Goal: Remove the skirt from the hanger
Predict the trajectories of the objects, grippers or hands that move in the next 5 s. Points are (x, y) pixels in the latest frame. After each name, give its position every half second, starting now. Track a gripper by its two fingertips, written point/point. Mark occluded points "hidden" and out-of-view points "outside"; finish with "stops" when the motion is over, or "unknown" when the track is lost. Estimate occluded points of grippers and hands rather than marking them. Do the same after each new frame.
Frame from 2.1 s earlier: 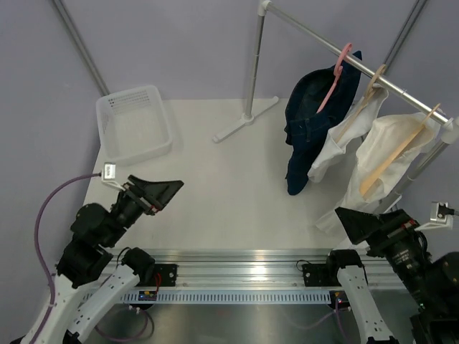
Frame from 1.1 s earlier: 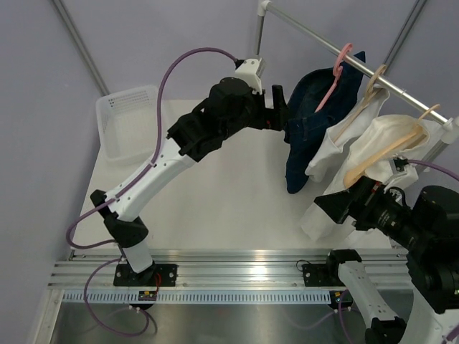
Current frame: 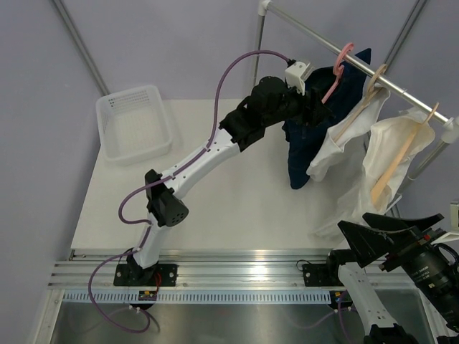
dark blue denim skirt: (321, 115) (320, 110) (316, 102) (298, 109) (253, 155) (221, 201) (227, 214) (237, 217) (242, 217) (255, 214) (282, 212)
pink plastic hanger: (336, 86) (332, 80) (323, 71) (302, 77) (260, 118) (236, 160) (243, 170) (251, 173) (252, 176) (253, 177) (254, 171)
white skirt: (346, 138) (343, 138) (340, 138) (340, 138) (342, 138) (343, 138) (340, 139) (341, 139) (346, 136) (353, 132) (355, 129)
robot's left gripper: (314, 103)/(330, 111) (317, 103)/(317, 103) (305, 90)/(306, 90) (287, 97)/(288, 97) (238, 135)/(239, 135) (217, 179)/(218, 179) (224, 187)/(225, 187) (231, 188)/(231, 188) (231, 191)/(232, 191) (217, 180)/(235, 186) (165, 188)/(184, 194)
robot's right gripper: (345, 218)/(367, 211) (346, 218)/(369, 211) (344, 213)/(367, 208) (334, 207)/(358, 204) (314, 183)/(333, 186) (259, 158)/(278, 158) (241, 151)/(258, 148) (238, 155)/(253, 151) (243, 158)/(247, 156) (249, 156)/(253, 155) (259, 151)/(263, 150)

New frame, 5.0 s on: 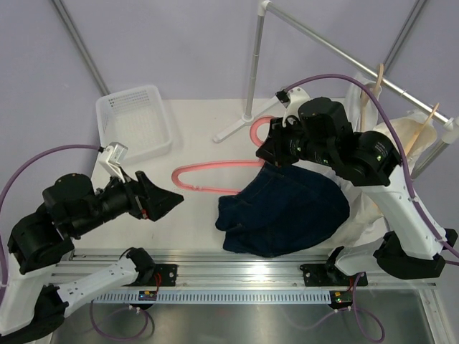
dark blue denim skirt: (284, 211) (291, 217) (296, 225) (296, 234) stops
pink plastic hanger: (255, 171) (255, 173) (254, 186) (254, 204) (233, 225) (223, 230) (222, 230) (222, 230) (222, 230) (222, 230) (223, 219)
light orange hanger: (404, 156) (412, 158) (416, 158) stops
robot's left gripper: (165, 189)/(184, 195) (169, 194)/(189, 195) (188, 170)/(209, 182) (216, 199)/(220, 206) (208, 160)/(208, 160) (214, 170)/(228, 175) (151, 149)/(179, 144) (153, 166)/(174, 163) (154, 173)/(173, 169) (151, 178)/(171, 174) (147, 180)/(168, 176)
robot's right gripper: (259, 151)/(263, 150) (262, 146)/(266, 145) (258, 167)/(262, 165) (257, 175)/(261, 172) (275, 151)/(301, 143) (288, 180)/(306, 172) (238, 210)/(258, 204) (216, 198)/(225, 196) (211, 205)/(226, 204) (218, 210)/(232, 210) (223, 216)/(225, 216)

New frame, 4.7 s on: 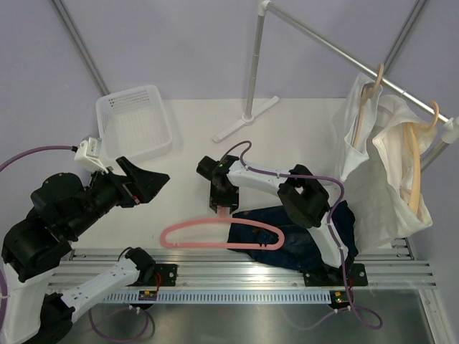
pink plastic hanger: (222, 229) (223, 211) (257, 197) (269, 200) (268, 200) (261, 188) (246, 181) (234, 139) (272, 84) (288, 66) (288, 72)
robot's left gripper: (148, 178)/(169, 175) (146, 181)/(167, 178) (149, 179)/(171, 185) (201, 199)/(215, 204) (206, 204)/(213, 209) (207, 212)/(213, 215) (204, 212)/(205, 212) (208, 160)/(209, 160) (248, 101)/(249, 101) (261, 98)/(261, 98) (241, 104)/(265, 111)
robot's right gripper: (218, 210)/(231, 211) (221, 208)/(223, 207) (252, 165)/(255, 165) (276, 184)/(279, 183) (260, 174)/(264, 173) (257, 162)/(261, 161) (252, 156)/(281, 154) (317, 165)/(342, 166) (331, 168)/(351, 172) (352, 169)/(367, 176) (349, 169)/(365, 176)

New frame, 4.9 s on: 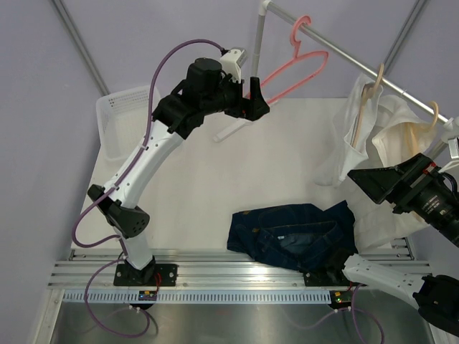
dark blue denim skirt: (296, 236) (296, 236) (296, 236) (296, 236) (295, 234) (230, 180) (172, 139) (147, 99) (150, 110) (149, 102) (133, 110)
light orange hanger: (417, 158) (417, 158) (417, 158) (417, 158) (417, 158) (417, 158) (414, 158) (411, 158) (408, 158) (406, 158) (403, 156)
robot's left gripper: (246, 101)/(267, 107) (193, 144)/(220, 145) (257, 222)/(277, 235) (265, 218)/(281, 237) (274, 228)/(274, 228) (212, 180)/(213, 180) (163, 124)/(164, 124) (131, 87)/(132, 86) (138, 95)/(139, 94) (137, 85)/(138, 84) (127, 94)/(128, 94)
robot's right gripper: (351, 169)/(366, 176) (338, 171)/(357, 177) (332, 173)/(352, 179) (339, 175)/(357, 181) (336, 176)/(354, 183) (336, 177)/(355, 184) (325, 176)/(346, 181) (307, 176)/(330, 181) (305, 174)/(328, 178) (306, 173)/(329, 177) (298, 177)/(323, 179)

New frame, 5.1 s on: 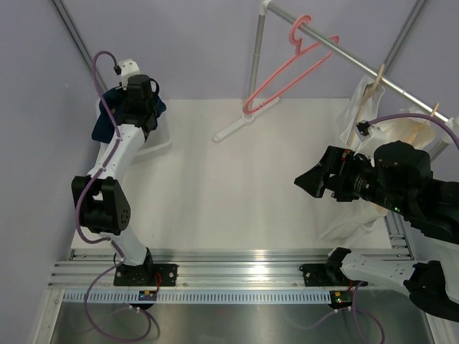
dark blue denim skirt: (127, 115) (139, 123) (137, 125) stops
pink plastic hanger: (290, 68) (284, 72) (287, 73) (288, 73) (291, 74) (292, 74) (291, 75) (290, 75) (288, 75) (290, 73) (284, 74)
white skirt: (353, 130) (353, 130) (353, 130) (353, 130) (353, 130) (353, 130) (353, 131) (353, 132) (354, 133) (337, 137) (333, 143)
beige hanger: (363, 107) (363, 107) (363, 107) (363, 107) (363, 107) (363, 107) (363, 107) (363, 106) (364, 103) (349, 97) (345, 111)
robot's left gripper: (131, 97)/(132, 97) (147, 109)/(148, 108) (134, 114)/(135, 114) (128, 119)/(149, 109) (193, 80)/(220, 73) (313, 121)/(335, 137) (326, 150)/(348, 170) (337, 161)/(341, 165) (330, 152)/(332, 154) (313, 135)/(314, 136) (310, 146)/(311, 147)
robot's right gripper: (296, 178)/(320, 180) (288, 181)/(315, 182) (290, 182)/(316, 183) (291, 183)/(317, 184) (315, 179)/(336, 183) (393, 195)/(392, 193) (411, 195)/(406, 194) (416, 198)/(411, 196) (387, 191)/(388, 192) (377, 186)/(381, 188) (363, 181)/(372, 183)

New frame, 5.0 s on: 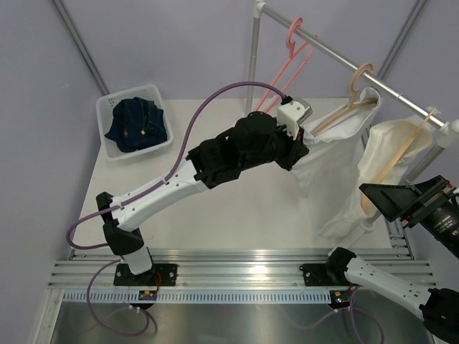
pink plastic hanger: (283, 75) (263, 78) (276, 72) (268, 79) (272, 73) stops
white skirt: (333, 143) (327, 136) (325, 137) (300, 161) (279, 186) (278, 196) (292, 199) (301, 196) (300, 204) (295, 207) (294, 209)
beige hanger: (345, 112) (337, 103) (332, 110) (300, 131) (286, 155) (288, 162) (301, 164) (312, 162) (308, 168) (303, 171) (302, 172)
cream skirt: (379, 175) (371, 176) (380, 165) (376, 179) (376, 175) (380, 173) (379, 175) (384, 172) stops
light orange hanger: (395, 160) (393, 153) (397, 151) (398, 156) (399, 156) (400, 156) (403, 157) (408, 158) stops
white and silver clothes rack: (335, 117) (325, 116) stops
robot's left gripper: (307, 148)/(308, 150) (298, 144)/(299, 145) (294, 149)/(296, 150) (265, 170)/(266, 171) (245, 190)/(247, 191) (246, 198)/(247, 199) (243, 196)/(254, 209) (239, 199)/(250, 214) (227, 175)/(241, 197) (239, 177)/(255, 197) (239, 174)/(254, 191)
robot's right gripper: (363, 181)/(373, 183) (349, 178)/(364, 179) (351, 181)/(367, 183) (318, 152)/(343, 151) (272, 149)/(297, 142) (274, 150)/(287, 146) (295, 147)/(300, 146) (306, 145)/(311, 144) (298, 155)/(303, 154) (295, 157)/(300, 156) (295, 159)/(300, 158)

